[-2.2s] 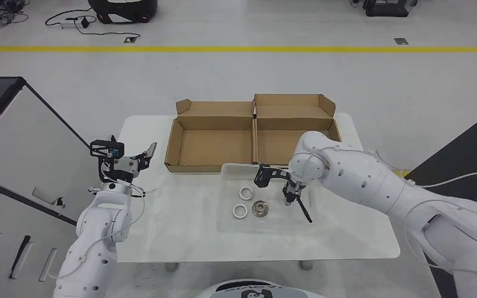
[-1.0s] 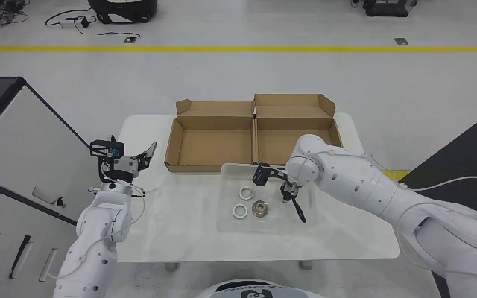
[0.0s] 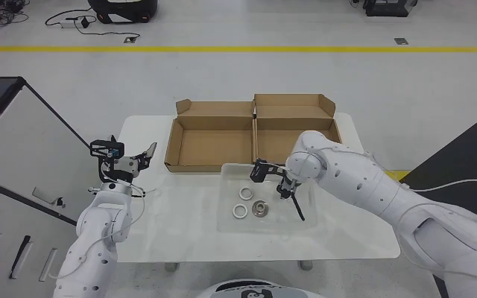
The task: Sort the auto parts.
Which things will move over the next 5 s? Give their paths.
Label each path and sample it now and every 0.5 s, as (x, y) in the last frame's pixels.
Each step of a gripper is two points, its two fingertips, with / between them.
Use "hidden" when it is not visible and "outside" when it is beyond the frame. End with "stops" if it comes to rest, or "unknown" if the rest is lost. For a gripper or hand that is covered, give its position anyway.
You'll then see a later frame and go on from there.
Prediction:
small silver bolt: (282, 198) (271, 193) (270, 179) (274, 157) (259, 149) (243, 150) (237, 146) (240, 141) (243, 136) (267, 135) (305, 136)
robot's right gripper: (284, 194)/(284, 194) (272, 191)/(272, 190) (273, 174)/(273, 174) (276, 155)/(276, 154) (260, 142)/(260, 142) (242, 148)/(242, 148) (234, 140)/(234, 140) (234, 140)/(234, 140) (233, 128)/(232, 127) (267, 129)/(266, 129) (310, 136)/(309, 135)

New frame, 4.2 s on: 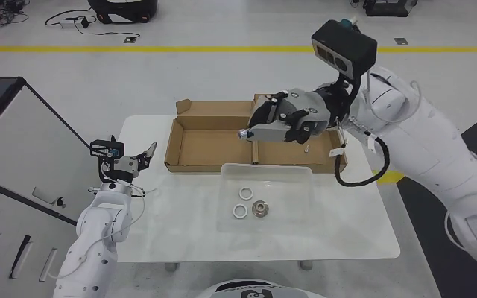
small silver bolt: (244, 134) (282, 135) (320, 137) (358, 138) (305, 151) (273, 152) (320, 131) (317, 130) (297, 136) (312, 136) (327, 136)
robot's right gripper: (240, 129)/(240, 128) (299, 133)/(298, 132) (310, 136)/(309, 135) (343, 130)/(341, 129) (304, 145)/(303, 144) (260, 144)/(259, 143) (310, 124)/(309, 123) (291, 120)/(290, 119) (287, 129)/(286, 128) (316, 129)/(315, 128) (316, 129)/(315, 128)

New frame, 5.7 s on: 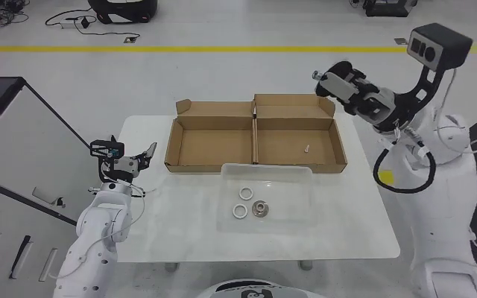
small silver bolt: (317, 75) (282, 56) (281, 72) (282, 96) (286, 124) (288, 134) (289, 143) (291, 149) stops
robot's right gripper: (315, 74)/(315, 74) (284, 54)/(284, 54) (274, 60)/(274, 60) (286, 93)/(286, 93) (287, 122)/(287, 122) (290, 132)/(290, 132) (291, 142)/(291, 142) (293, 147)/(293, 147) (294, 150)/(294, 150) (290, 155)/(295, 142) (275, 135)/(284, 113)

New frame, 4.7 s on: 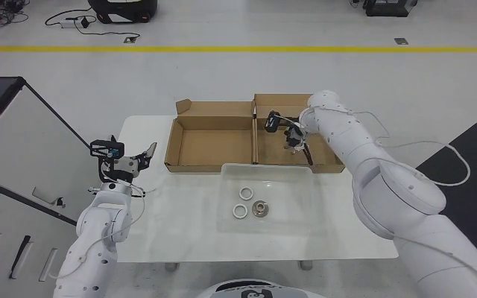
robot's left gripper: (109, 139)/(158, 145) (109, 139)/(158, 145) (109, 139)/(158, 145) (109, 139)/(158, 145) (109, 139)/(158, 145) (108, 136)/(157, 143) (145, 112)/(186, 145) (180, 98)/(207, 143) (210, 108)/(224, 154) (238, 129)/(245, 176) (246, 151)/(252, 197)
robot's right gripper: (286, 147)/(291, 134) (269, 131)/(281, 101) (270, 126)/(279, 92) (307, 143)/(310, 112) (333, 145)/(331, 121) stops

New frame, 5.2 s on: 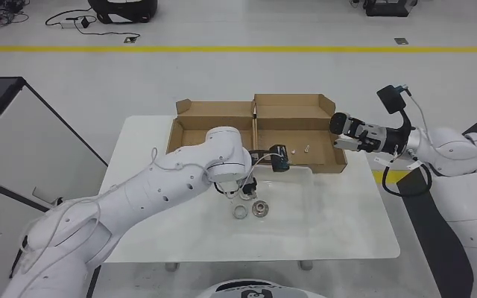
round metal flange: (260, 209) (260, 209) (260, 209) (260, 209) (260, 209) (260, 209) (260, 209) (260, 209) (261, 206) (263, 202) (265, 198)
robot's left gripper: (247, 155)/(253, 200) (254, 166)/(260, 209) (256, 174)/(260, 217) (256, 175)/(260, 218) (257, 186)/(260, 213) (257, 193)/(259, 216) (260, 196)/(262, 217) (260, 197)/(262, 216) (260, 199)/(262, 214) (262, 202)/(262, 209) (265, 196)/(266, 204)

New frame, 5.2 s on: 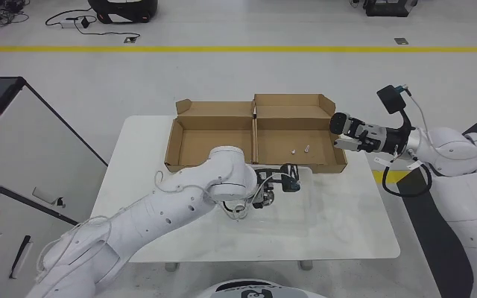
round metal flange: (266, 197) (259, 181) (239, 153) (210, 140) (186, 143) (170, 146) (136, 144) (59, 131) (116, 146) (117, 141) (79, 130)
robot's left gripper: (265, 191)/(266, 199) (261, 177)/(262, 186) (238, 147)/(239, 157) (206, 128)/(207, 139) (176, 136)/(173, 151) (175, 136)/(173, 150) (136, 131)/(127, 148) (63, 116)/(46, 135) (115, 134)/(106, 150) (126, 133)/(119, 148) (73, 116)/(59, 131)

